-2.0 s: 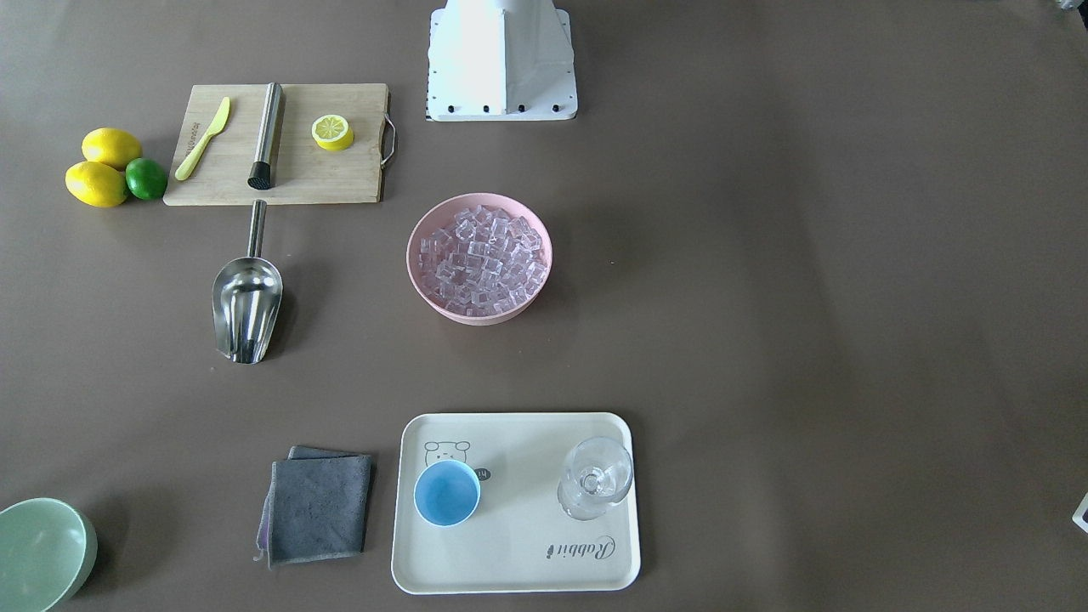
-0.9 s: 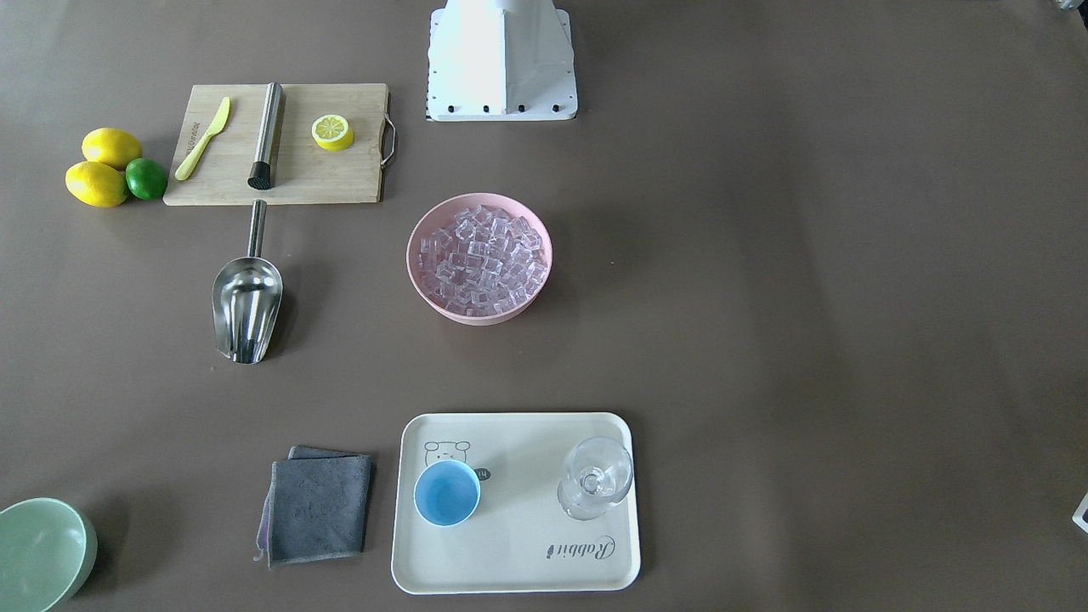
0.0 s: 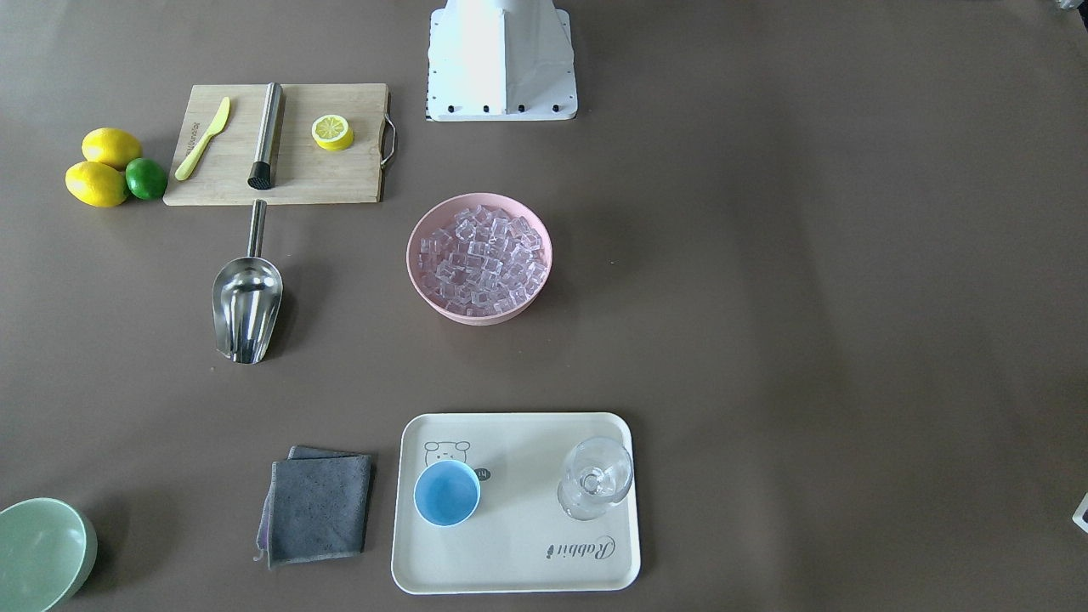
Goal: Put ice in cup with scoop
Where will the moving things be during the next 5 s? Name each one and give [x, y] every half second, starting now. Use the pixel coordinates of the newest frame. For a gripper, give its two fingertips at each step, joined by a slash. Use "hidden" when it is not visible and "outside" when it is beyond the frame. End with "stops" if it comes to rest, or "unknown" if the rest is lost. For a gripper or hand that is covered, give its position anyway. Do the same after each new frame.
robot's left gripper: outside outside [1062, 209]/[1003, 191] [950, 218]/[896, 185] [821, 234]/[775, 192] [735, 235]/[698, 187] [672, 232]/[644, 185] [641, 245]/[617, 198] [613, 261]/[591, 215] [596, 273]/[576, 227] [580, 286]/[561, 240]
robot's right gripper: outside outside [109, 189]/[37, 197] [206, 202]/[137, 206] [255, 227]/[192, 230] [279, 230]/[219, 232] [282, 229]/[223, 230] [284, 228]/[226, 229] [285, 228]/[229, 229] [282, 228]/[237, 229] [275, 230]/[246, 231]

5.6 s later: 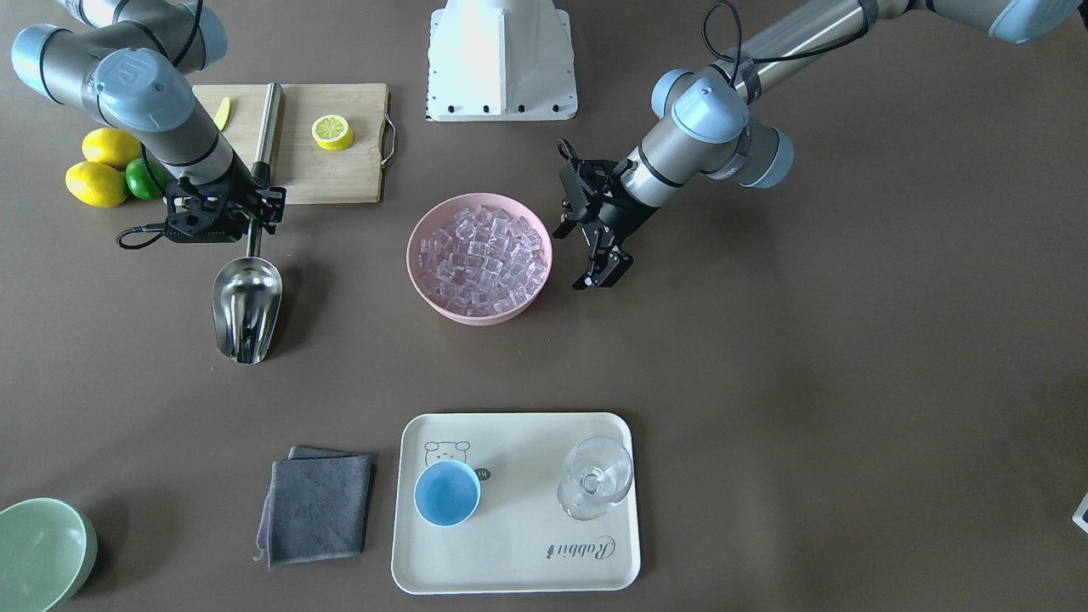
metal scoop: [248, 292] [227, 290] [205, 288] [186, 286] [202, 289] [238, 271] [296, 230] [354, 188] [384, 164] [407, 144] [418, 144]
robot's right gripper: [272, 230]/[251, 230] [268, 223]/[254, 224] [241, 212]/[227, 214] [175, 224]/[158, 228] [178, 223]/[161, 228] [197, 208]/[180, 214] [252, 161]/[235, 167] [312, 99]/[297, 105] [366, 63]/[351, 68] [356, 51]/[344, 58] [350, 64]/[340, 74]

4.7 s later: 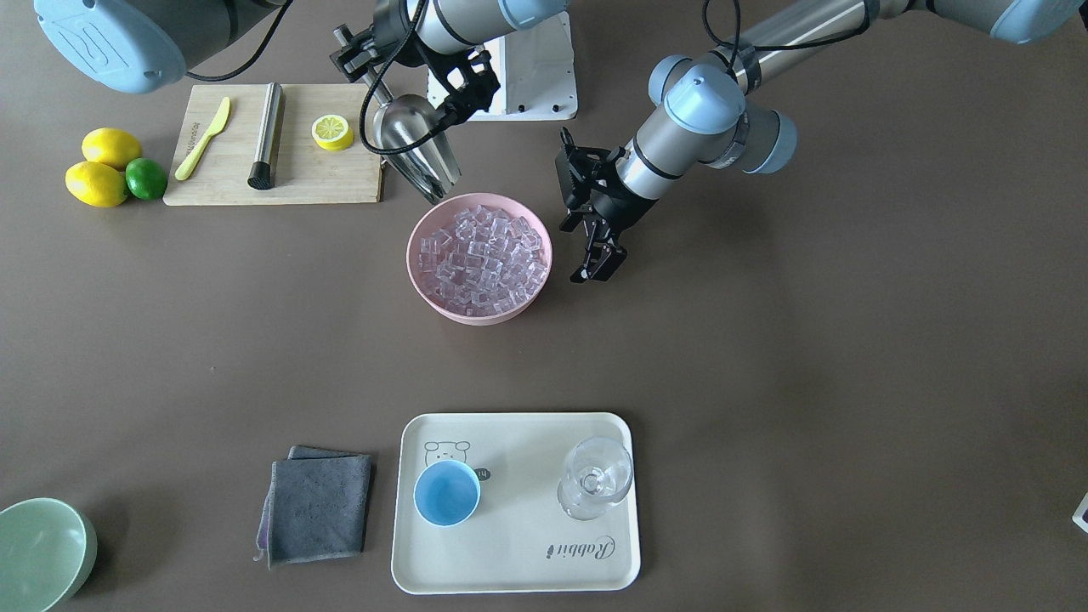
metal scoop: [415, 138] [419, 147] [424, 158] [429, 172] [435, 186] [439, 200] [444, 214] [442, 224] [435, 231] stops
robot's right gripper: [350, 54]/[338, 62] [353, 69]/[344, 79] [355, 88]/[346, 98] [370, 106]/[361, 116] [373, 112]/[364, 122] [378, 128]/[370, 138] [383, 146]/[375, 156] [376, 163]/[368, 173] [356, 172]/[348, 182] [353, 183]/[346, 193] [350, 194]/[343, 204]

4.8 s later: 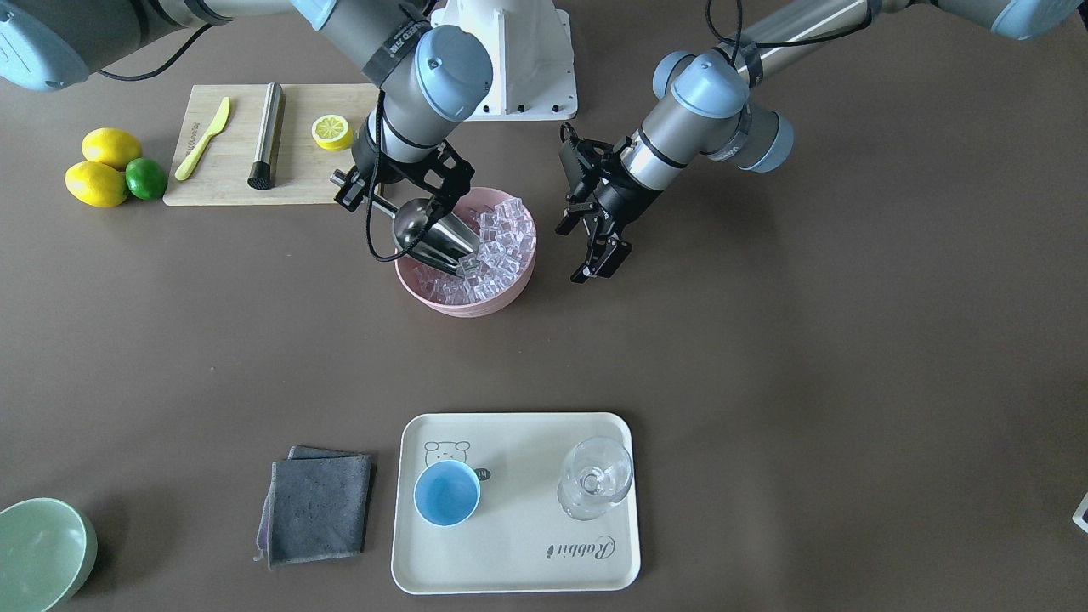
clear ice cube: [486, 291] [490, 335] [495, 379] [496, 396] stops
robot's right gripper: [351, 191]/[344, 201] [352, 199]/[345, 209] [363, 209]/[357, 219] [364, 214]/[357, 224] [367, 214]/[361, 225] [368, 221]/[362, 232] [371, 222]/[365, 232] [372, 223]/[365, 234] [376, 223]/[370, 233] stops

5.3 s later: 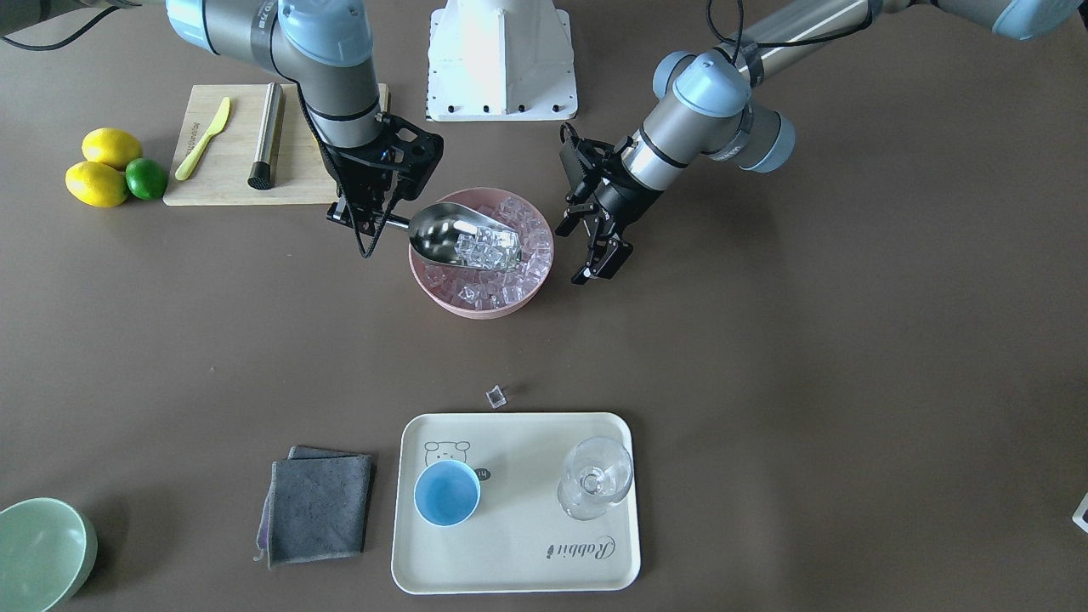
metal scoop: [451, 235] [447, 235] [421, 271] [392, 310] [384, 355] [393, 405] [394, 410] [396, 398] [403, 390] [409, 381] [403, 370]
small heap of clear ice cubes: [486, 248] [483, 250] [447, 286] [409, 324] [395, 373] [402, 431] [403, 445] [412, 456] [431, 479] [449, 502] [451, 503]
robot's right gripper: [377, 223]/[371, 233] [363, 231]/[355, 242] [336, 241]/[324, 251] [320, 260]/[307, 270] [355, 308]/[340, 317] [379, 323]/[362, 329] [379, 290]/[361, 294] [395, 268]/[377, 271] stops

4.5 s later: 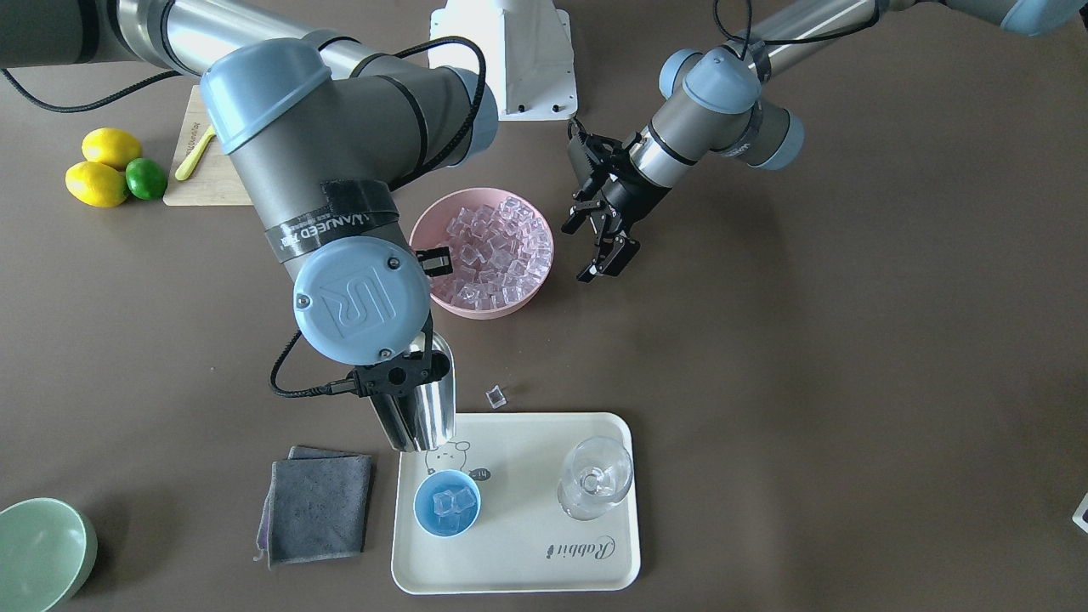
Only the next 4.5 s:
metal scoop: [410, 381] [402, 369] [394, 358] [370, 337] [312, 297] [269, 273] [254, 275] [255, 287] [257, 294] [260, 300]
robot's left gripper: [578, 277]/[562, 233] [578, 277]/[562, 233] [578, 277]/[562, 233] [578, 276]/[563, 232] [602, 276]/[584, 232] [673, 266]/[649, 225] [783, 276]/[749, 232] [933, 281]/[887, 236] [1056, 262]/[1001, 227] outside
robot's right gripper: [397, 263]/[379, 266] [396, 262]/[378, 265] [387, 256]/[370, 260] [346, 221]/[329, 225] [296, 193]/[280, 195] [276, 194]/[261, 195] [277, 200]/[263, 200] [278, 218]/[264, 218] [278, 225]/[264, 225] [281, 233]/[268, 233]

